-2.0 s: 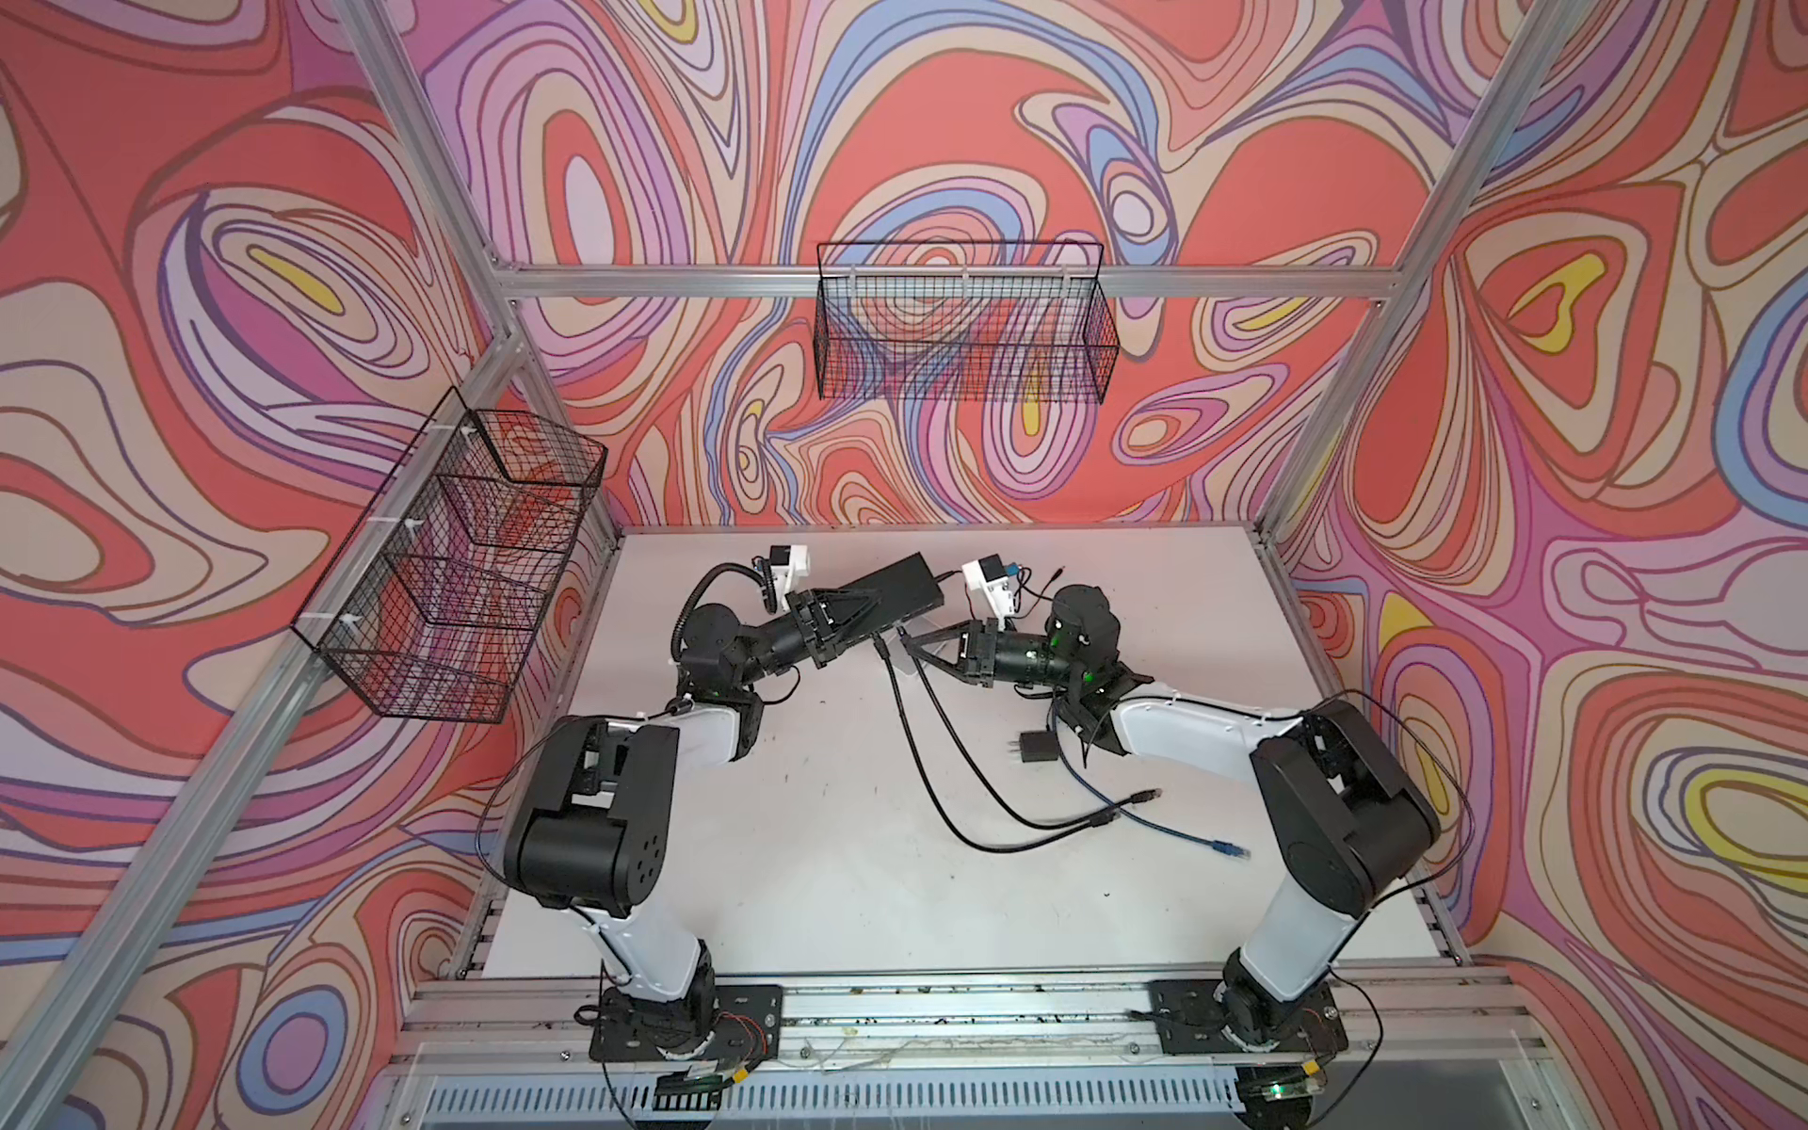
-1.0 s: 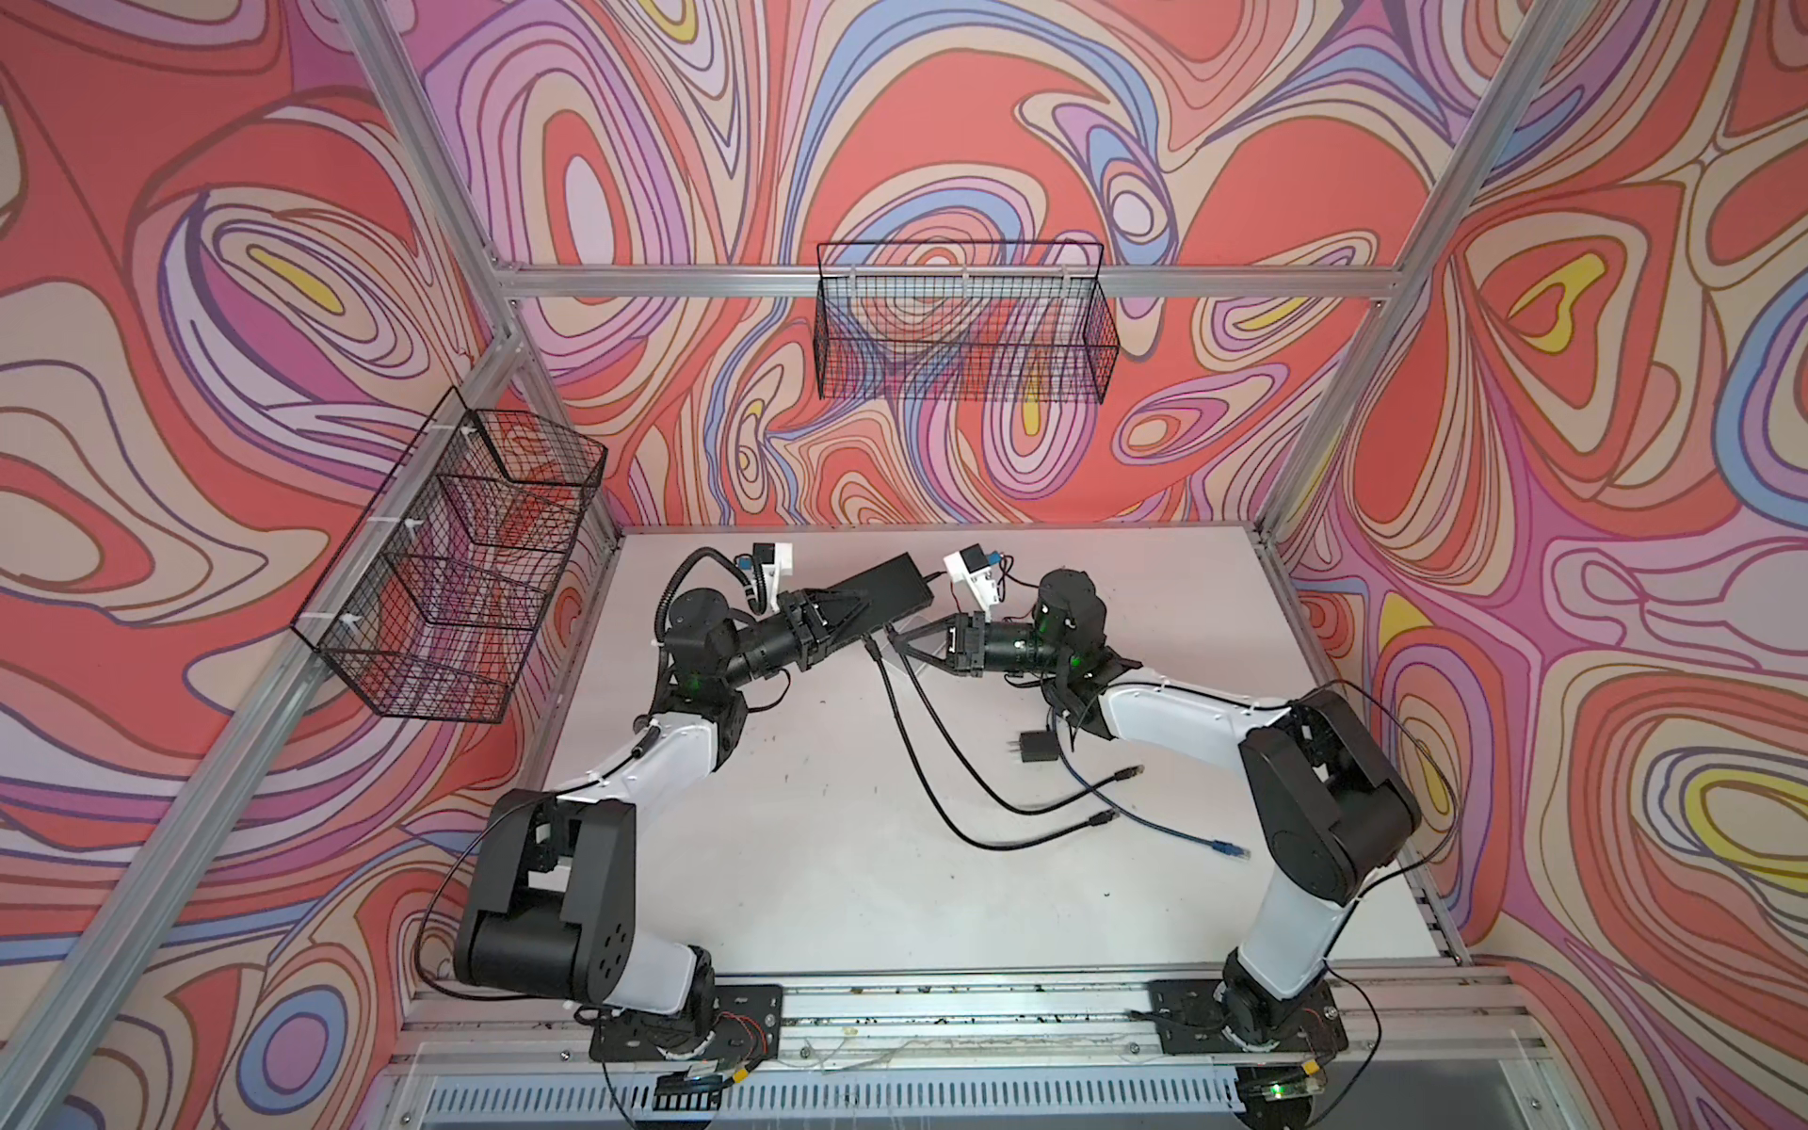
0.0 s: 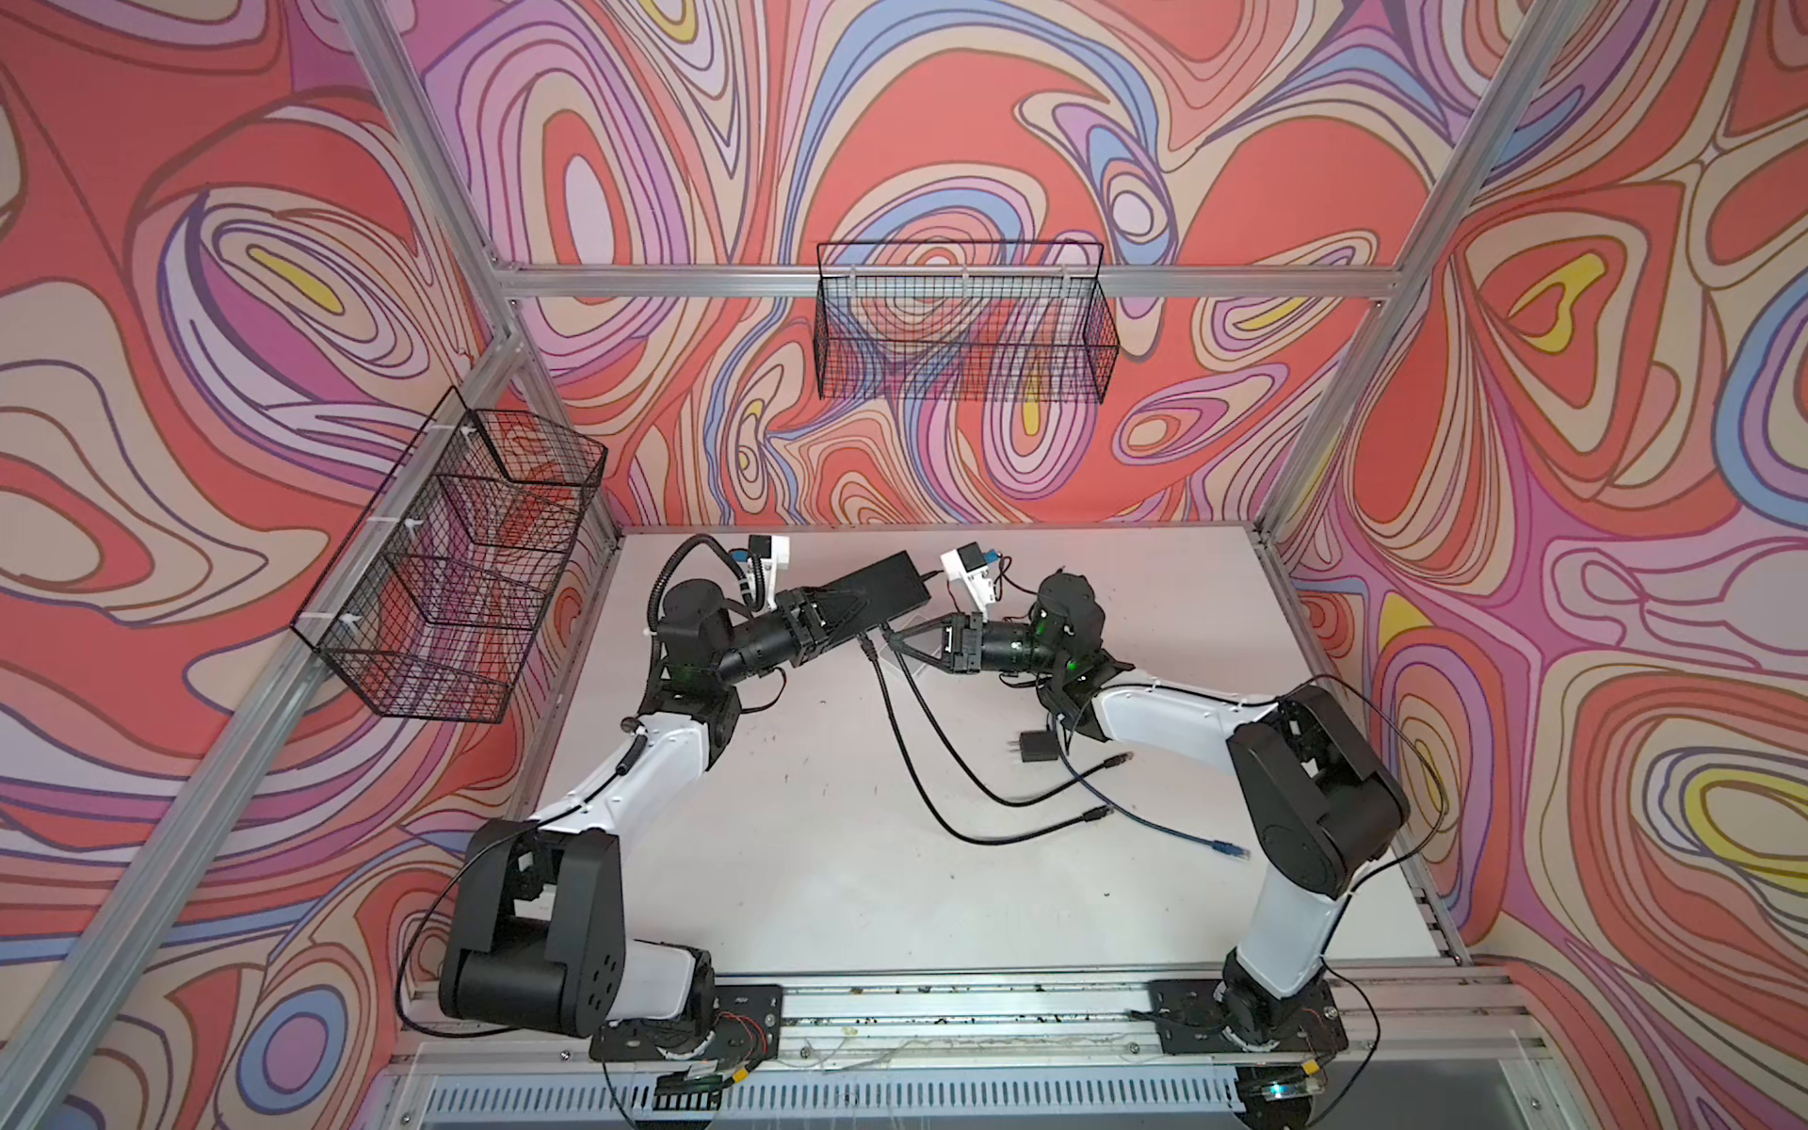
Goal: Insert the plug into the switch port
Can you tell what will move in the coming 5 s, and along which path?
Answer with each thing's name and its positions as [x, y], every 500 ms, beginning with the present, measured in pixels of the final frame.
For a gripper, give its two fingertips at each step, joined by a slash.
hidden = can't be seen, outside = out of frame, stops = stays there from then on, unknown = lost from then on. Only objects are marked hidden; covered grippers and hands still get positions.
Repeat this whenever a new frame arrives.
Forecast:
black network switch: [870, 593] [864, 585] [862, 597] [858, 622] [843, 652] [805, 690] [757, 707] [735, 702] stops
black ethernet cable: [935, 808] [932, 799] [930, 806] [932, 824] [939, 851] [932, 875] [909, 874] [888, 857] stops
black ethernet cable: [972, 774] [963, 763] [961, 769] [962, 785] [964, 805] [953, 828] [926, 824] [910, 811] stops
black power adapter: [1071, 709] [1071, 709] hidden hidden hidden [1071, 709] [1053, 707] [1035, 706] stops
robot's left gripper: [869, 609]/[872, 603] [863, 602]/[868, 596] [858, 607]/[861, 599] [864, 628]/[868, 619] [860, 657]/[866, 647] [800, 695]/[809, 683] [753, 720]/[761, 706] [731, 705]/[738, 692] [716, 722]/[730, 690] [699, 724]/[725, 671] [680, 743]/[712, 687]
robot's right gripper: [891, 635]/[891, 636] [885, 627]/[885, 627] [883, 631]/[883, 632] [888, 649]/[890, 650] [912, 614]/[918, 619] [928, 641]/[943, 644] [931, 647]/[950, 646] [929, 663]/[948, 661] [950, 671]/[972, 669] [967, 680]/[991, 678] [987, 685]/[1012, 682]

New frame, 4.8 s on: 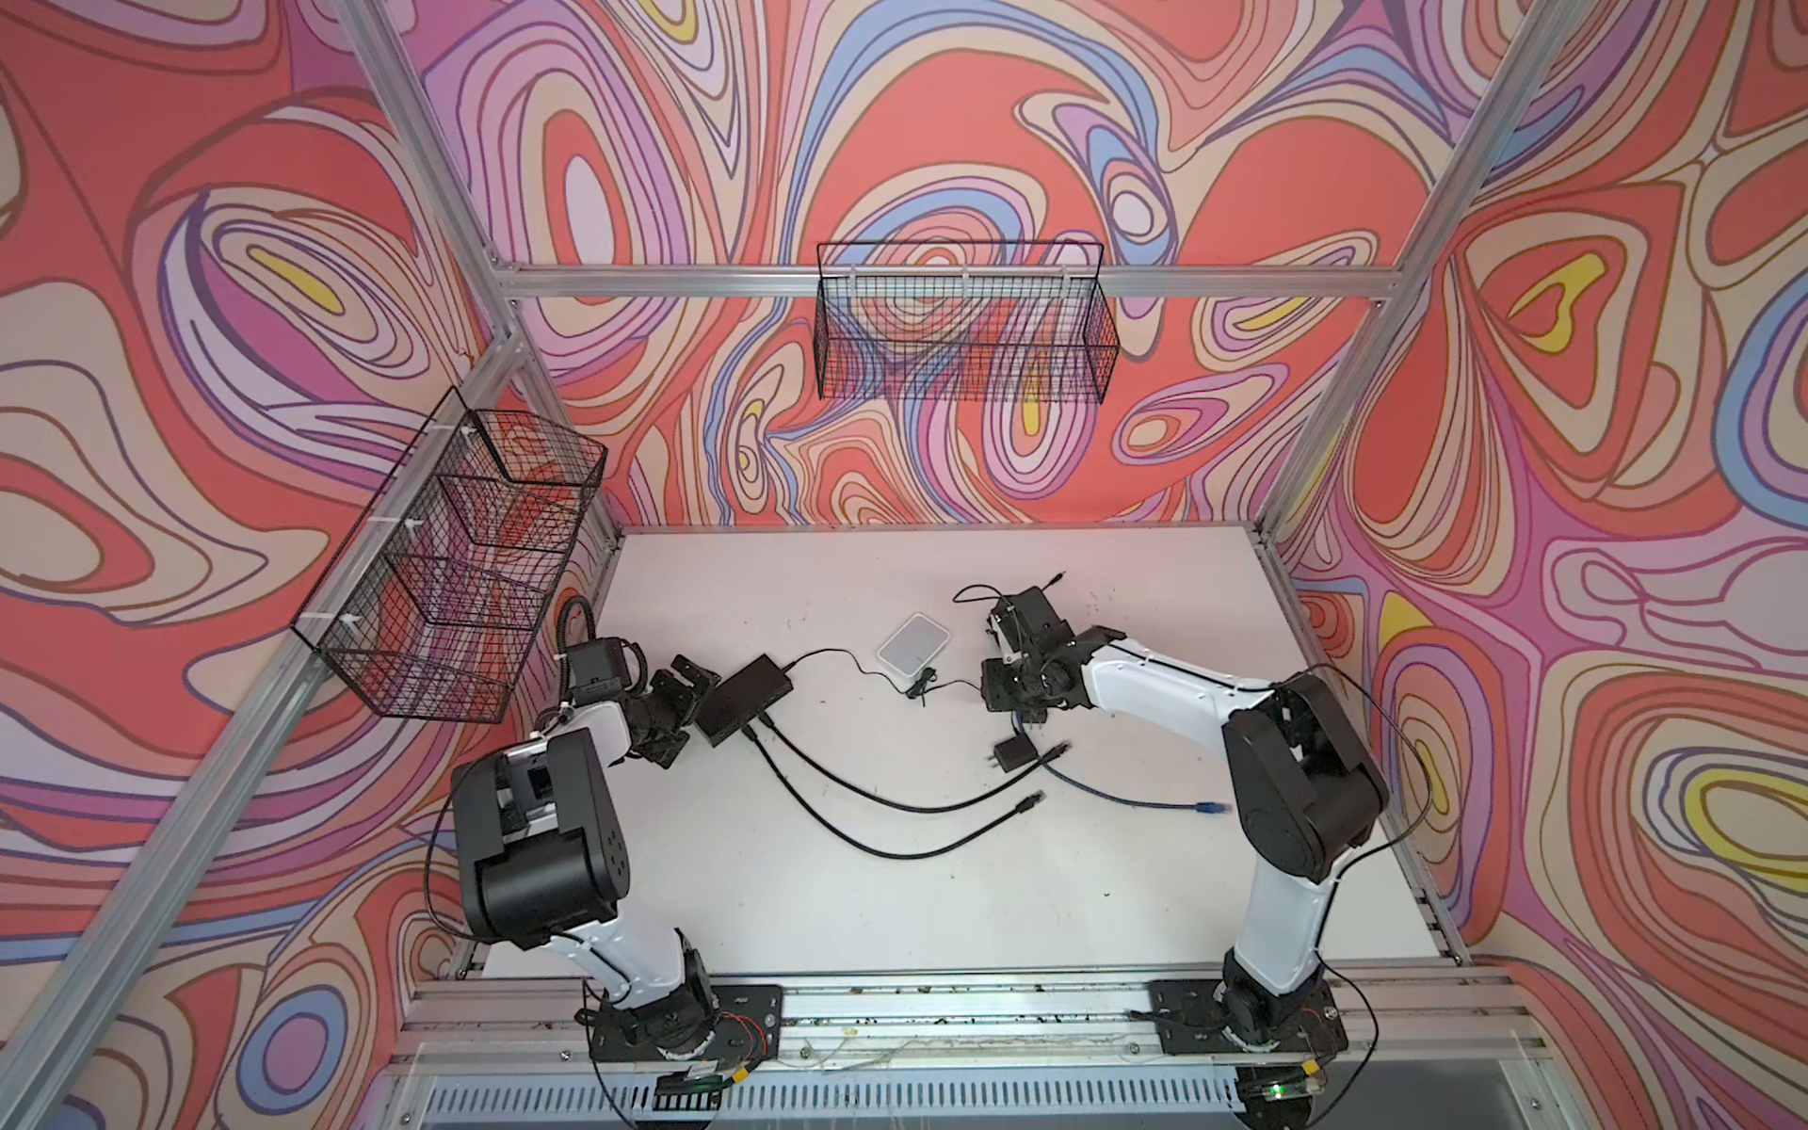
black power adapter: [1031, 706] [1031, 706] [1043, 702] [1055, 699] [1058, 698] [1057, 696] [1055, 694] [1051, 692] [1027, 668] [984, 691] [960, 710]
robot's left gripper: [687, 734]/[717, 679] [671, 748]/[706, 690] [748, 688]/[801, 651] [820, 651]/[881, 640] [871, 672]/[929, 674] [853, 676]/[915, 676] [849, 682]/[912, 680] [843, 682]/[905, 679] [839, 688]/[901, 684] [828, 682]/[890, 675] [831, 676]/[892, 669]
robot's right gripper: [983, 692]/[1008, 690] [991, 670]/[1016, 667] [1018, 670]/[1032, 669] [1043, 664]/[1044, 664] [1036, 670]/[1060, 669] [1044, 665]/[1074, 664] [1044, 693]/[1072, 692] [1046, 697]/[1065, 697] [1022, 670]/[1042, 670] [951, 698]/[970, 696] [954, 715]/[975, 714]

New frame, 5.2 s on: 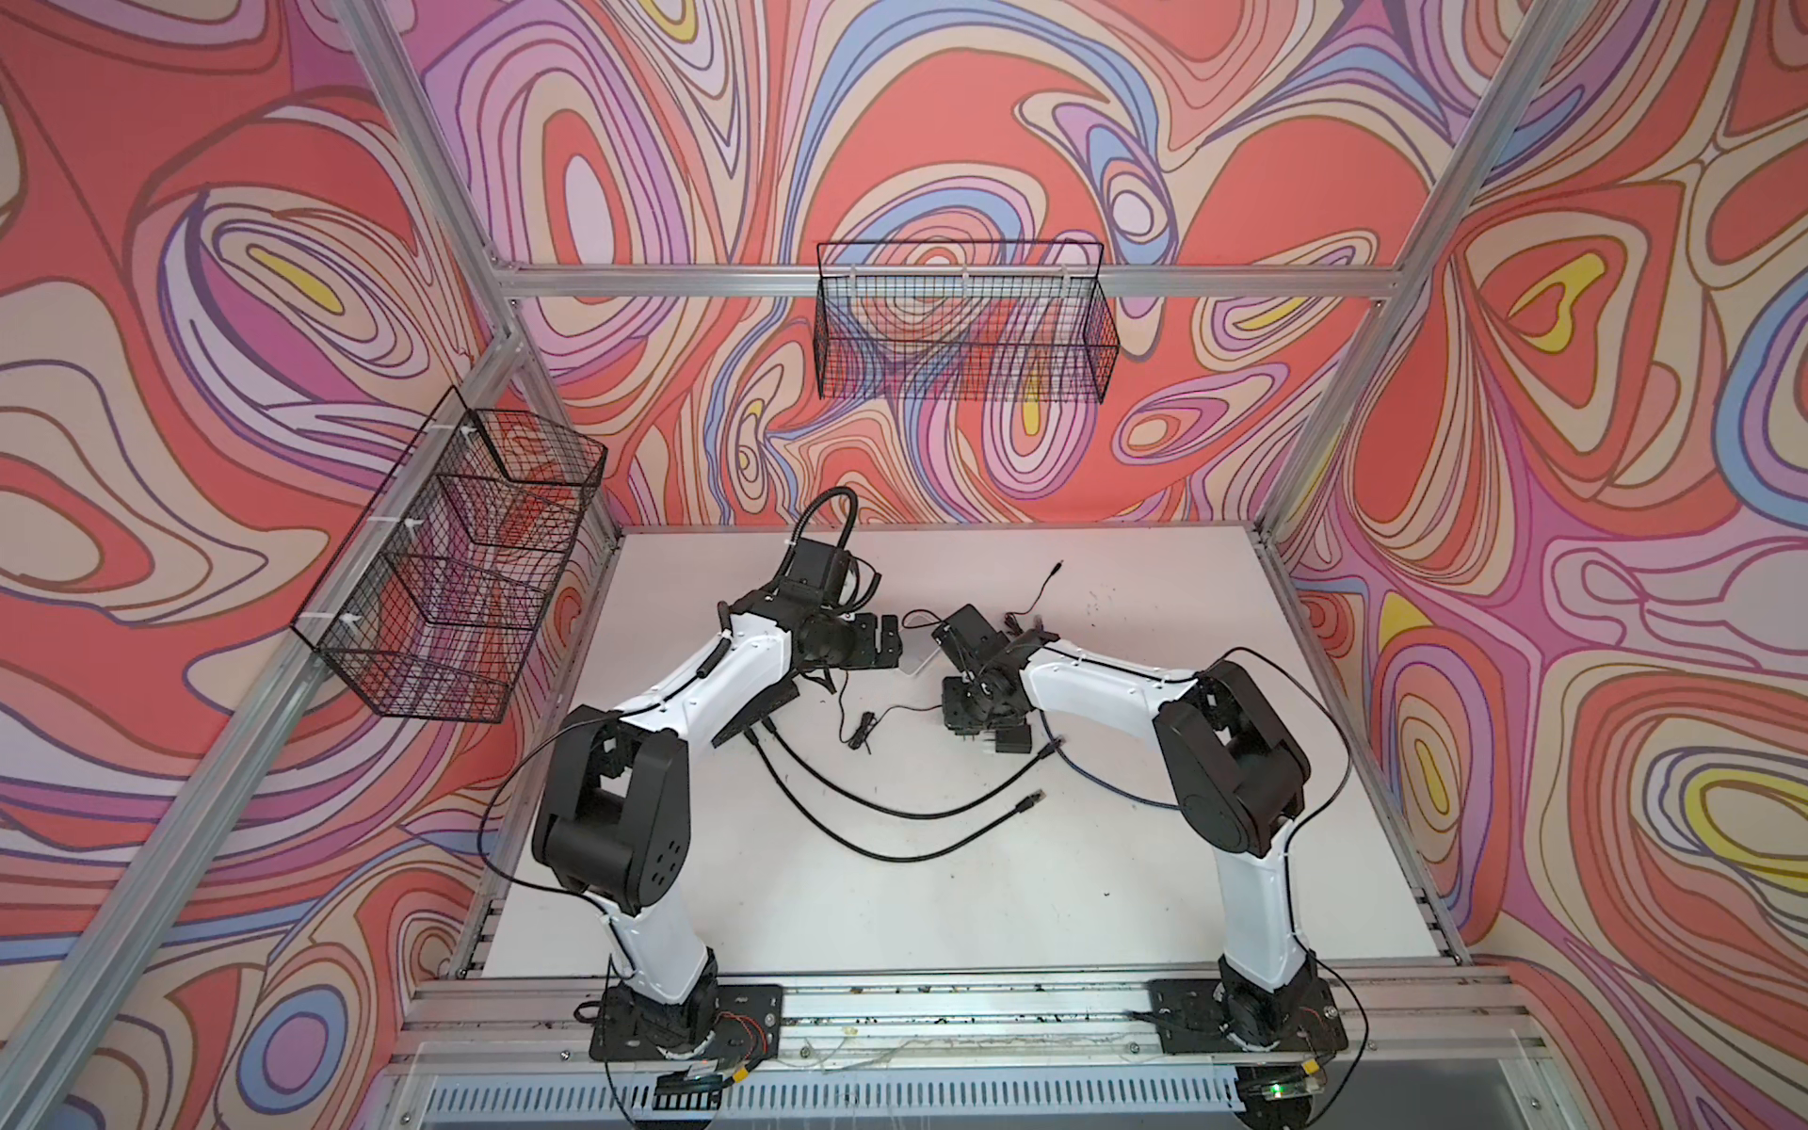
white network switch: [915, 647] [915, 647] [915, 647] [915, 647] [915, 647] [915, 647] [915, 647] [946, 638] [997, 641] [1025, 678] [1057, 698]
blue ethernet cable: [1107, 785] [1107, 785] [1107, 785] [1109, 785] [1110, 785] [1133, 785] [1170, 799] stops
black power adapter: [1011, 737] [1011, 737] [1011, 737] [1011, 737] [1011, 737] [1014, 729] [1040, 718] [1048, 718] [1048, 718] [1048, 718] hidden
robot's left gripper: [839, 652]/[901, 649] [851, 639]/[910, 648] [873, 639]/[928, 659] [889, 645]/[939, 669] [895, 655]/[932, 674] [893, 654]/[931, 673] [898, 655]/[935, 674] [929, 647]/[965, 668] [964, 642]/[1000, 676] [985, 686]/[1019, 728] [1013, 702]/[1046, 749]
robot's right gripper: [952, 716]/[980, 715] [968, 683]/[1002, 685] [998, 677]/[1032, 682] [1008, 682]/[1041, 689] [996, 682]/[1027, 688] [1044, 674]/[1074, 684] [1100, 670]/[1128, 683] [1126, 651]/[1157, 666] [1104, 628]/[1128, 648] [1084, 632]/[1097, 655] [1069, 674]/[1085, 695]

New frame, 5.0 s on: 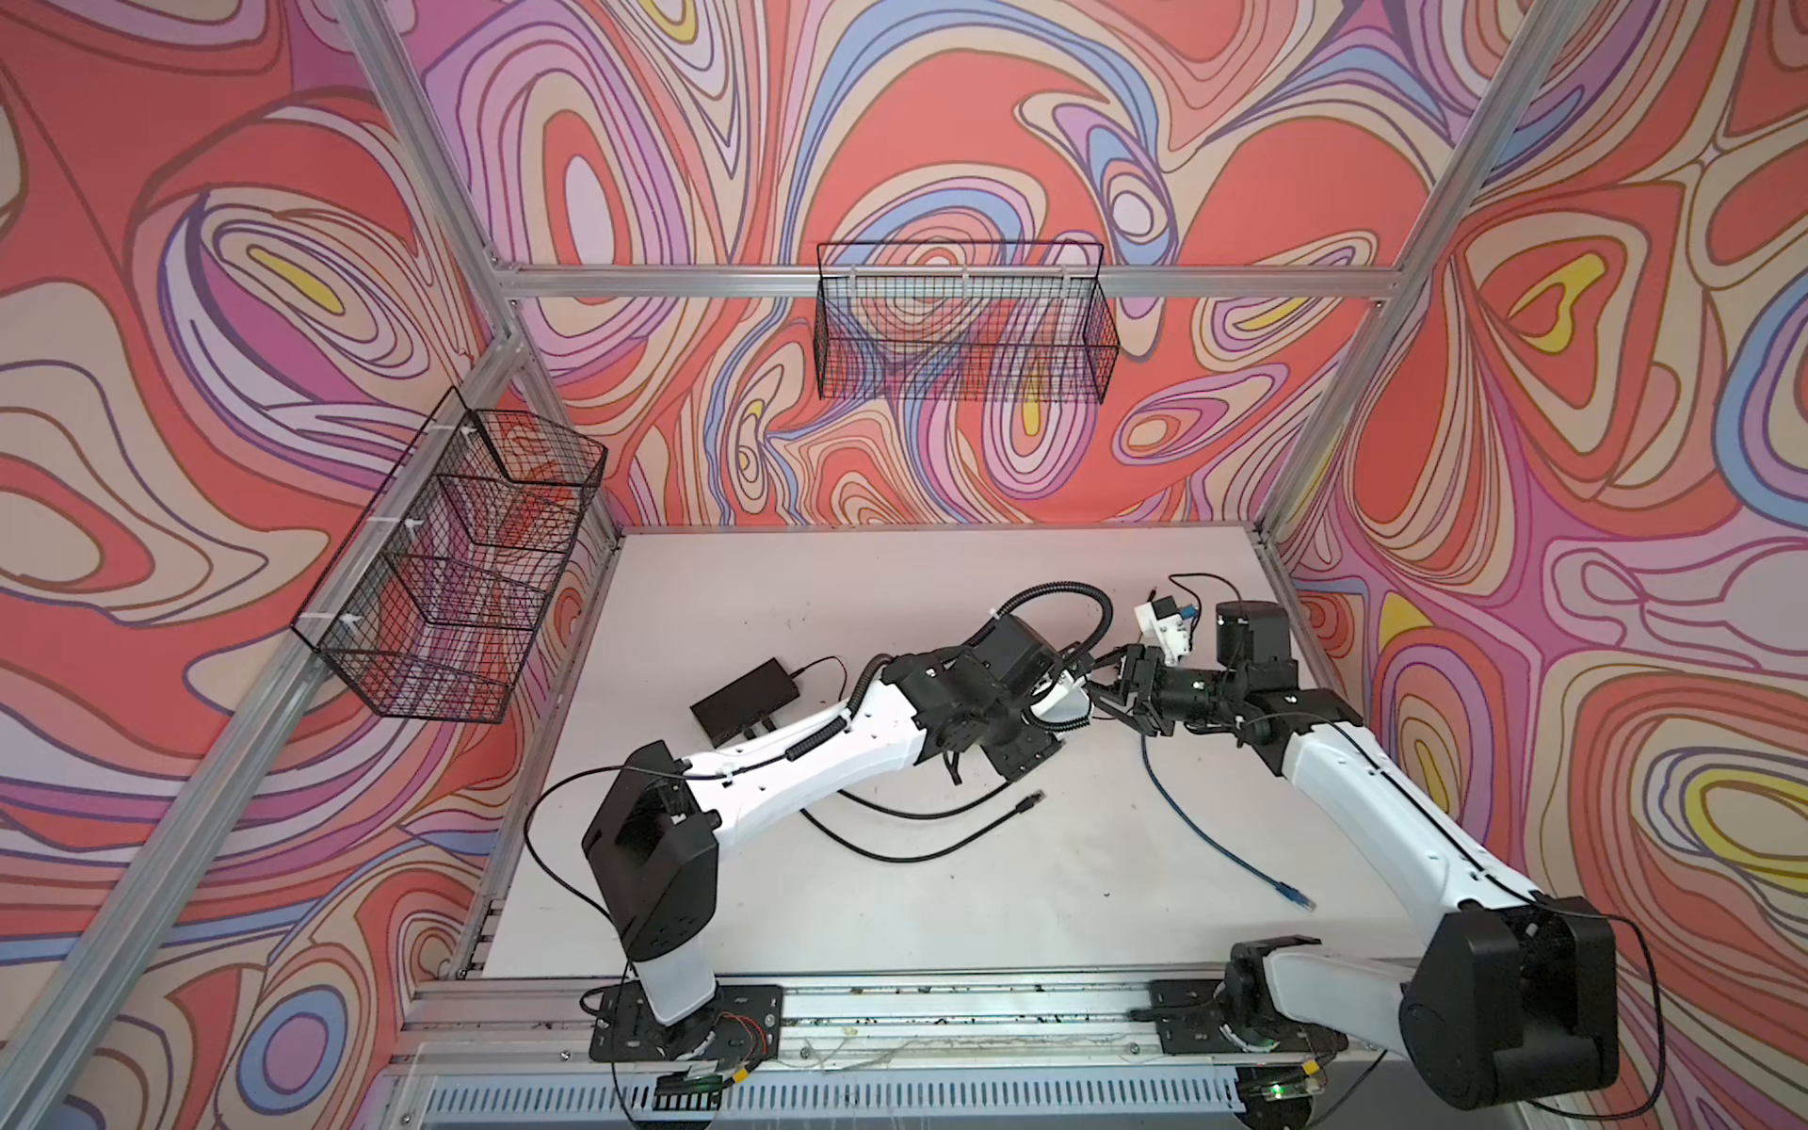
white network switch: [1057, 698] [1067, 706] [1070, 702] [1087, 680] [1077, 666] [1059, 661] [1056, 663] [1040, 673] [1024, 683] stops
robot's left gripper: [1013, 702]/[1046, 749] [1022, 710]/[1054, 759] [990, 698]/[1050, 757] [980, 736]/[1049, 744] [1023, 708]/[1069, 697] [1041, 675]/[1076, 662] [1046, 655]/[1058, 647] [1030, 659]/[1038, 653] [1003, 670]/[1013, 664] [993, 688]/[1004, 683] [1003, 684]/[1014, 680]
robot's right gripper: [1069, 674]/[1085, 695] [1052, 716]/[1059, 724] [1070, 717]/[1075, 723] [1097, 675]/[1097, 683] [1082, 671]/[1082, 679] [1065, 663]/[1064, 669] [1069, 659]/[1066, 665] [1069, 669]/[1072, 690] [1043, 671]/[1078, 670] [1026, 723]/[1060, 710] [1011, 729]/[1052, 707]

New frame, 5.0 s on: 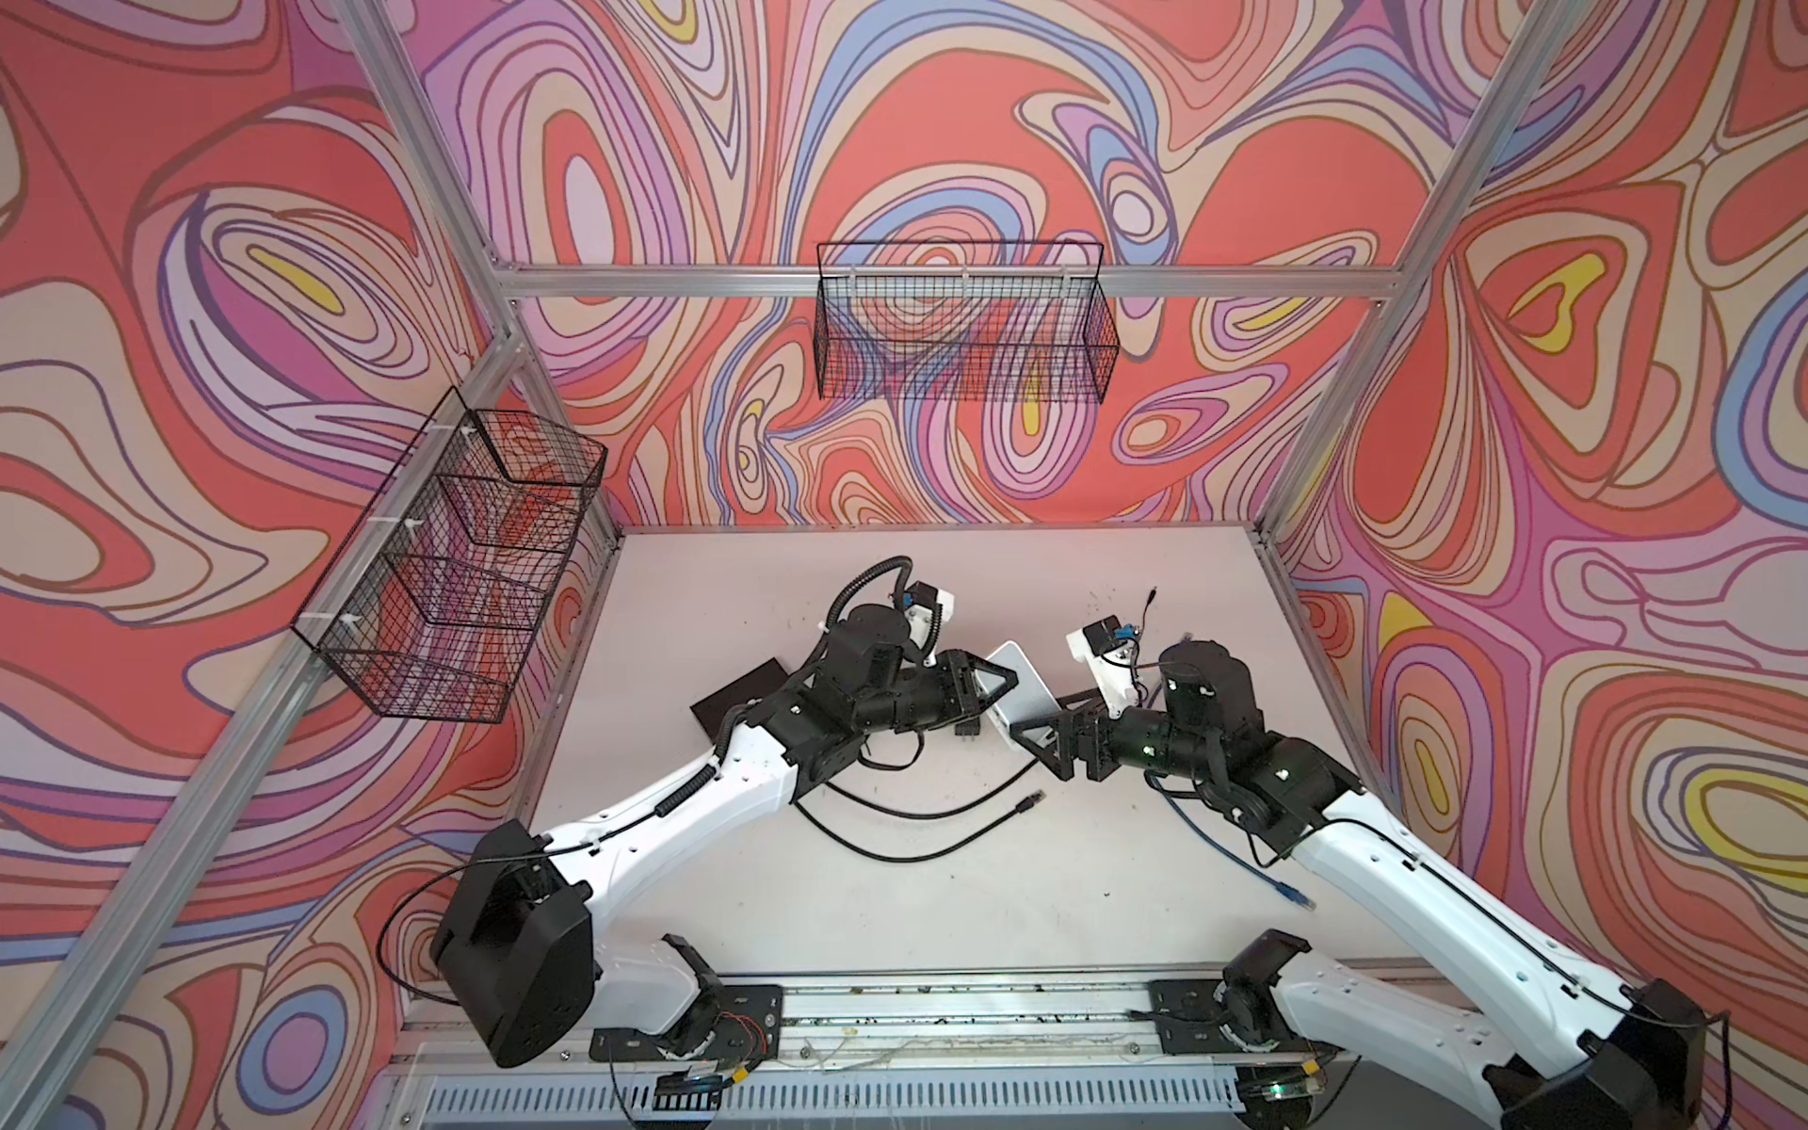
white network switch: [1020, 692] [1028, 686] [1031, 681] [1023, 664] [1023, 664] [1023, 664] [1018, 663] [959, 667] [927, 705] [896, 726] [898, 724]
robot's left gripper: [1004, 683]/[1015, 679] [1015, 680]/[1026, 675] [1018, 679]/[1036, 671] [1011, 684]/[1036, 668] [1012, 672]/[1034, 657] [1025, 675]/[1035, 668] [1023, 676]/[1032, 670] [961, 670]/[971, 663] [917, 714]/[929, 708] [889, 735]/[902, 731] [891, 731]/[904, 727]
robot's right gripper: [1011, 730]/[1052, 707] [1007, 730]/[1048, 706] [1011, 733]/[1050, 709] [1006, 704]/[1047, 692] [1000, 699]/[1041, 688] [1001, 702]/[1043, 691] [1008, 707]/[1056, 696] [1067, 712]/[1124, 716] [1139, 636]/[1173, 649] [1121, 604]/[1142, 612] [1141, 596]/[1162, 605]

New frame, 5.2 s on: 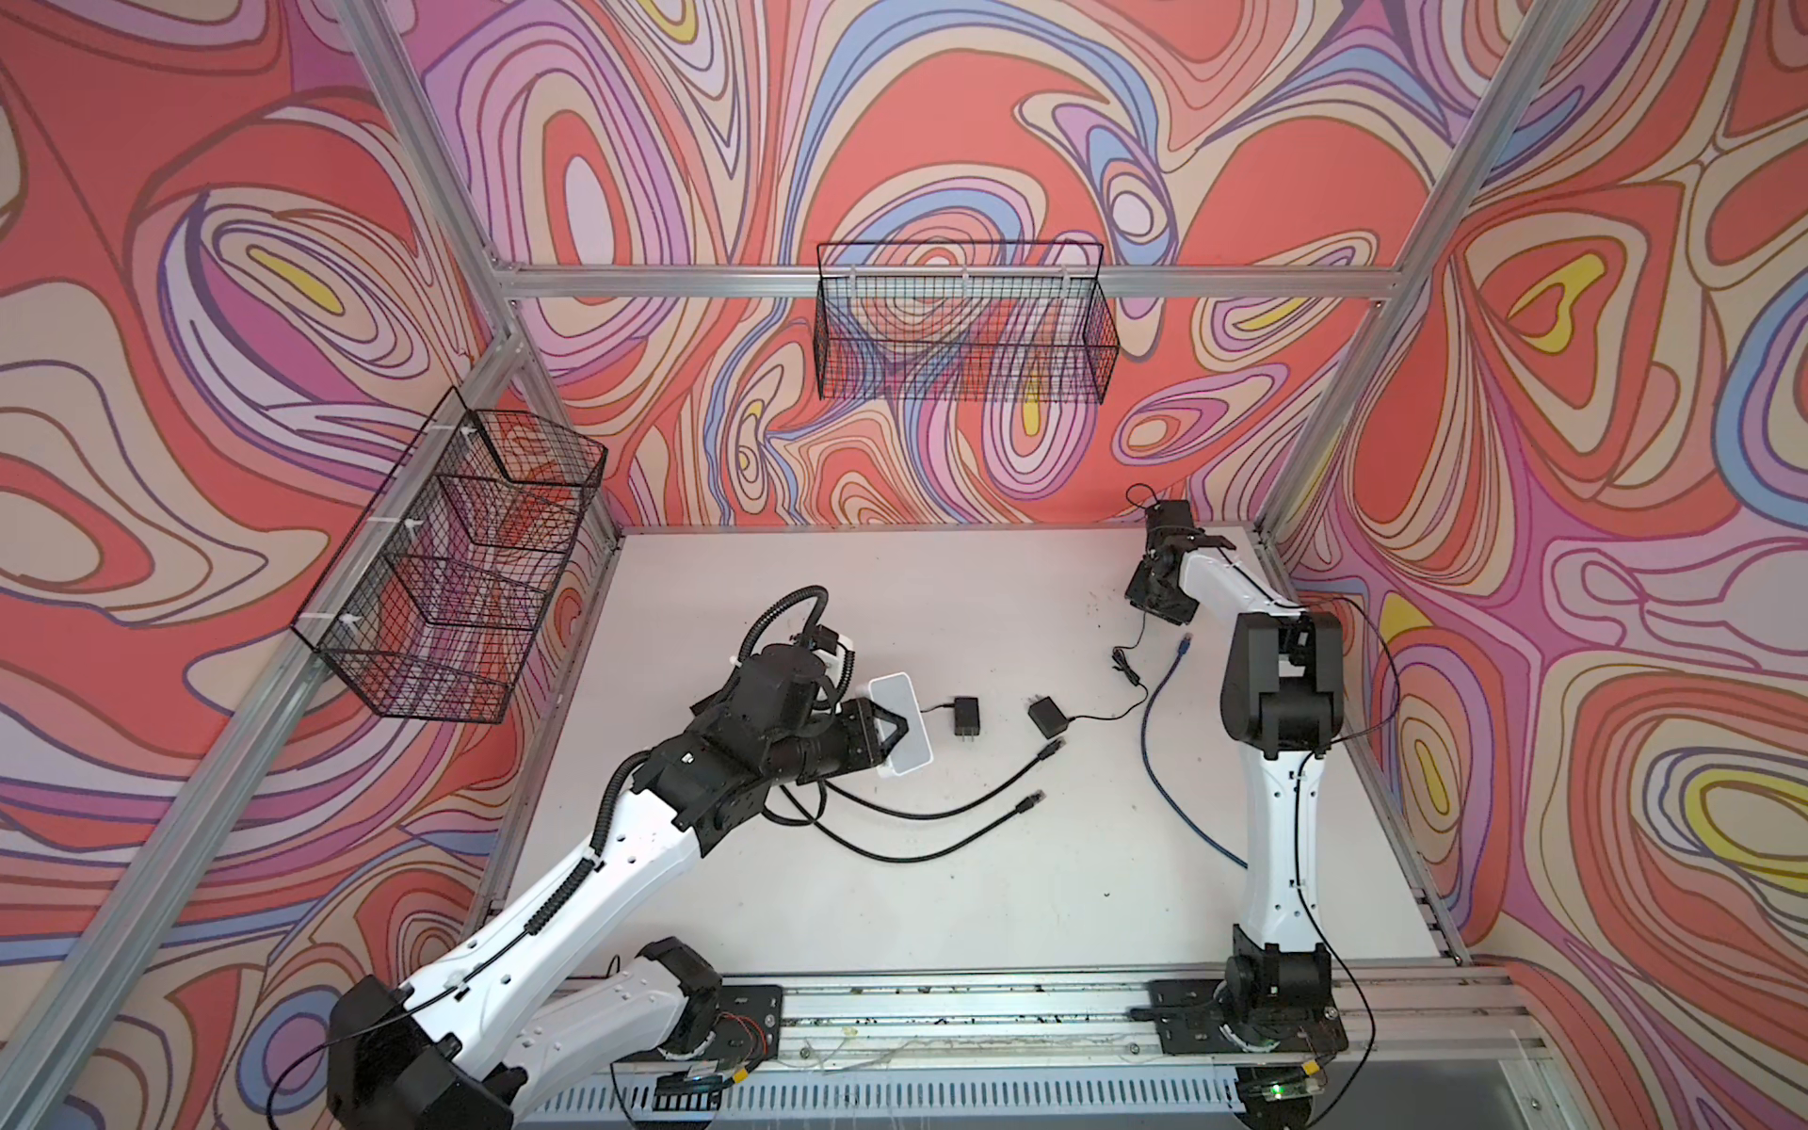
white network switch: [898, 723] [898, 723] [898, 723] [918, 691] [941, 652] [951, 639] [938, 646] [926, 650] [914, 656] [898, 670] [890, 678]
black power adapter: [1048, 718] [1048, 718] [1048, 718] [1047, 719] [1045, 720] [1045, 720] [1045, 720] [1044, 720] [1041, 725] [1037, 742] [1034, 751]
robot's left gripper: [891, 729]/[905, 725] [893, 728]/[907, 724] [893, 728]/[907, 724] [899, 724]/[913, 720] [936, 654]/[949, 650] [946, 646]/[958, 641] [933, 651]/[945, 646] [921, 657]/[933, 652] [912, 661]/[924, 656] [900, 661]/[912, 656] [875, 691]/[887, 686]
robot's right gripper: [1147, 603]/[1166, 611] [1143, 599]/[1157, 605] [1151, 599]/[1152, 600] [1127, 604]/[1128, 605] [1067, 612]/[1067, 612] [1084, 636]/[1091, 636] [1091, 666]/[1111, 668] [1096, 680]/[1108, 681] [1096, 674]/[1098, 674] [1055, 701]/[1057, 700] [1053, 817]/[1055, 817]

